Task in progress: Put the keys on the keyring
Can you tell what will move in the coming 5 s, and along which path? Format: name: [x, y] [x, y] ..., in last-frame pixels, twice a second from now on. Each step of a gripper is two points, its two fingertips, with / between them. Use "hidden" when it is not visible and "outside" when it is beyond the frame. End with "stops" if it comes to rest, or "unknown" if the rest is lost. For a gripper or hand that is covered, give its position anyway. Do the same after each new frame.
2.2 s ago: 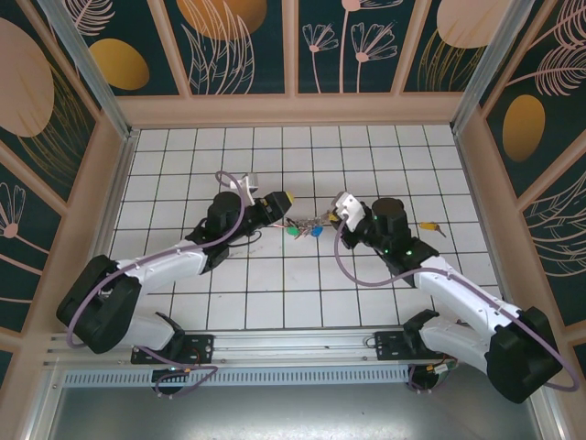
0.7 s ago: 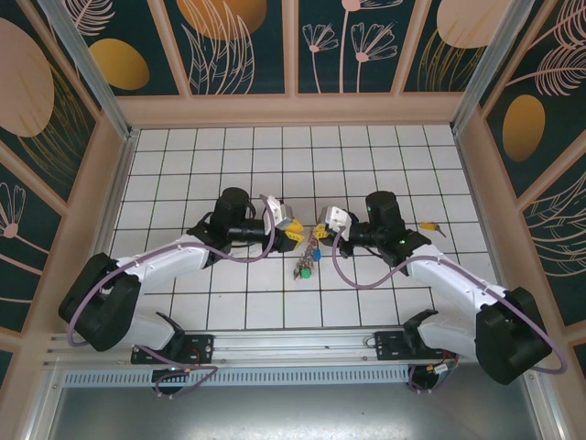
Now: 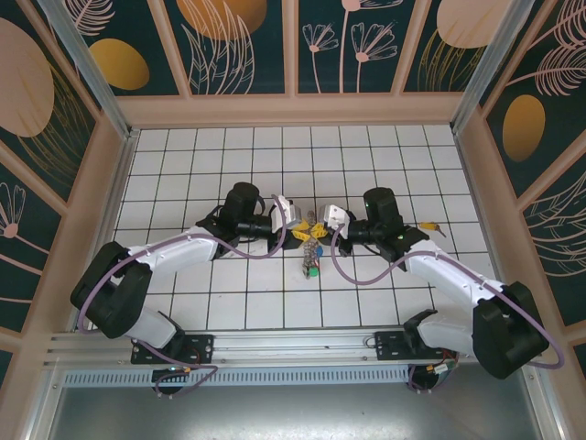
metal keyring holder with rings: [310, 243] [310, 243] [309, 243] [311, 242] [311, 242] [312, 242] [313, 242] [312, 243] [309, 236] [305, 226] [304, 226]
key with blue tag: [319, 251] [318, 251] [318, 251] [321, 249] [320, 250] [320, 251] [321, 251] [322, 251] [322, 245] [321, 236] [320, 235]
key with green tag: [313, 271] [313, 271] [312, 271] [317, 269] [314, 270] [312, 271] [313, 271] [317, 272] [320, 268] [320, 258] [320, 258]
robot's left gripper: [308, 228]/[309, 237] [309, 232]/[310, 235] [309, 233]/[309, 234] [310, 231]/[310, 232] [310, 232]/[310, 232] [312, 229]/[312, 234] [313, 232]/[313, 233] [313, 235]/[313, 236] [312, 228]/[312, 228] [310, 219]/[310, 220] [309, 218]/[309, 219]
robot's right gripper: [312, 232]/[312, 232] [312, 233]/[312, 233] [315, 234]/[316, 230] [315, 231]/[315, 228] [315, 231]/[315, 231] [315, 232]/[315, 231] [316, 231]/[316, 231] [319, 239]/[321, 231] [329, 213]/[334, 206] [439, 191]/[442, 193] [440, 216]/[444, 220]

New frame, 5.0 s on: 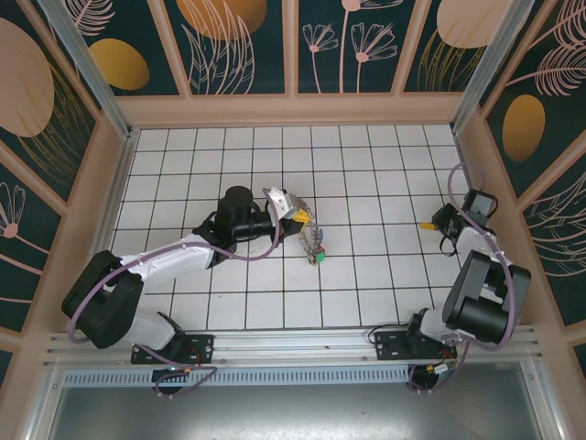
key with yellow tag: [432, 227] [428, 227] [420, 227] [398, 227] [385, 227] [385, 227] [385, 226] [385, 223] [380, 223] [363, 237] [347, 250]
robot's right gripper: [440, 216]/[444, 220] [434, 220]/[438, 223] [419, 218]/[422, 221] [380, 219]/[383, 220] [372, 213]/[376, 215] [379, 216]/[383, 218] [383, 218]/[390, 220] [385, 219]/[389, 220] [385, 219]/[385, 219] [356, 228]/[356, 228] [348, 245]/[350, 246]

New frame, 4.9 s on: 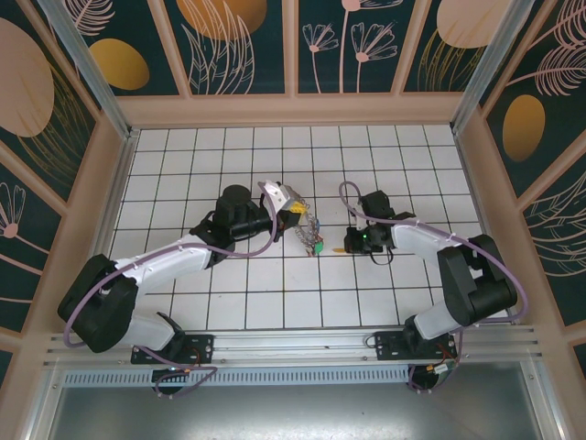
robot's right gripper: [347, 246]/[348, 246] [352, 232]/[359, 232] [366, 208]/[390, 214] [362, 226]/[375, 229] [348, 247]/[355, 247] stops

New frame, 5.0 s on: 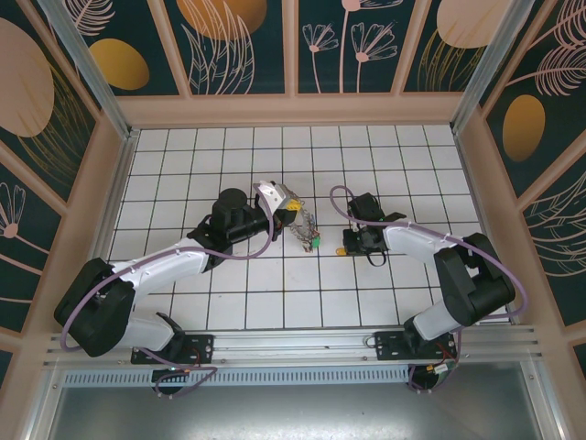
metal keyring holder with rings: [297, 215] [297, 215] [297, 215] [298, 217] [304, 222] [310, 228] [315, 232] [315, 232] [315, 232] [312, 227] [312, 225]
key with yellow tag: [350, 251] [350, 250] [355, 231] [359, 213] [349, 216] [339, 220] [330, 222] [326, 221] [323, 219] [327, 214] [328, 212]
key with blue tag: [313, 221] [313, 221] [313, 221] [314, 222] [318, 229] [322, 236] [325, 241] [325, 241] [325, 241] [325, 236] [326, 233]
key with green tag: [316, 242] [316, 242] [315, 242] [315, 243] [318, 250] [320, 256] [322, 261] [324, 260] [324, 260] [327, 254] [328, 250]
robot's left gripper: [300, 205]/[300, 206] [300, 205]/[300, 206] [300, 205]/[300, 206] [300, 205]/[300, 206] [303, 207]/[304, 208] [314, 220]/[314, 221] [316, 221]/[317, 222] [316, 221]/[317, 222] [316, 220]/[316, 221] [315, 216]/[315, 217] [314, 215]/[315, 215]
robot's right gripper: [350, 246]/[354, 246] [351, 247]/[353, 247] [350, 233]/[350, 233] [353, 208]/[353, 208] [335, 215]/[335, 215] [331, 220]/[331, 219] [324, 222]/[324, 222] [320, 220]/[321, 220] [318, 217]/[318, 217] [323, 211]/[323, 211] [323, 211]/[324, 210]

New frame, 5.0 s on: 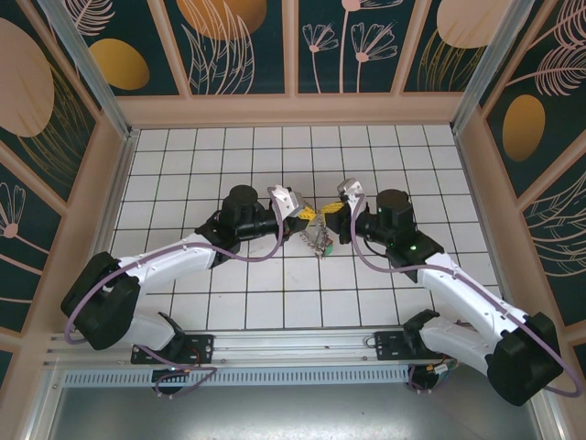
metal keyring holder with rings: [312, 225] [312, 227] [315, 231] [317, 239] stops
key with yellow tag: [328, 212] [329, 212] [325, 232] [324, 238] stops
key with blue tag: [326, 233] [326, 235] [329, 237] [327, 247] stops
key with green tag: [328, 250] [329, 252] [329, 258] [323, 269] [325, 268] [326, 267] [327, 266] [326, 266] [322, 267] [316, 268] [319, 271]
robot's left gripper: [314, 215]/[315, 215] [315, 215]/[315, 215] [317, 217]/[317, 218] [318, 228]/[318, 229] [320, 228]/[320, 228] [320, 227]/[320, 228] [320, 227]/[320, 228] [318, 227]/[318, 228] [319, 223]/[320, 225] [320, 225]/[320, 226] [319, 231]/[319, 232]
robot's right gripper: [323, 211]/[324, 210] [324, 212]/[325, 211] [332, 209]/[337, 205] [329, 227]/[331, 220] [324, 230]/[326, 222] [325, 228]/[328, 218] [324, 228]/[327, 217] [322, 226]/[322, 225] [324, 224]/[324, 224] [324, 226]/[324, 226] [324, 233]/[325, 229]

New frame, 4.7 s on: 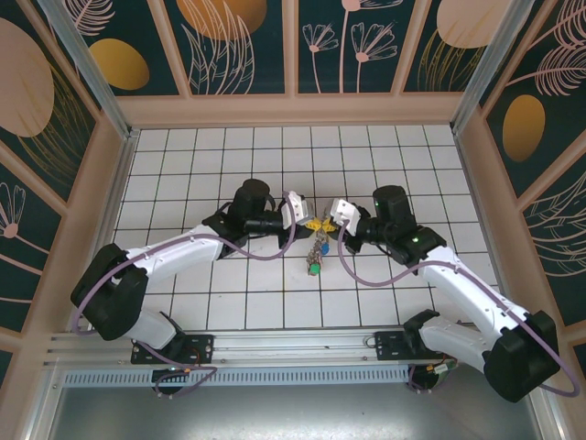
key with green tag: [314, 269] [322, 272] [325, 269] [327, 269] [325, 268] [324, 269] stops

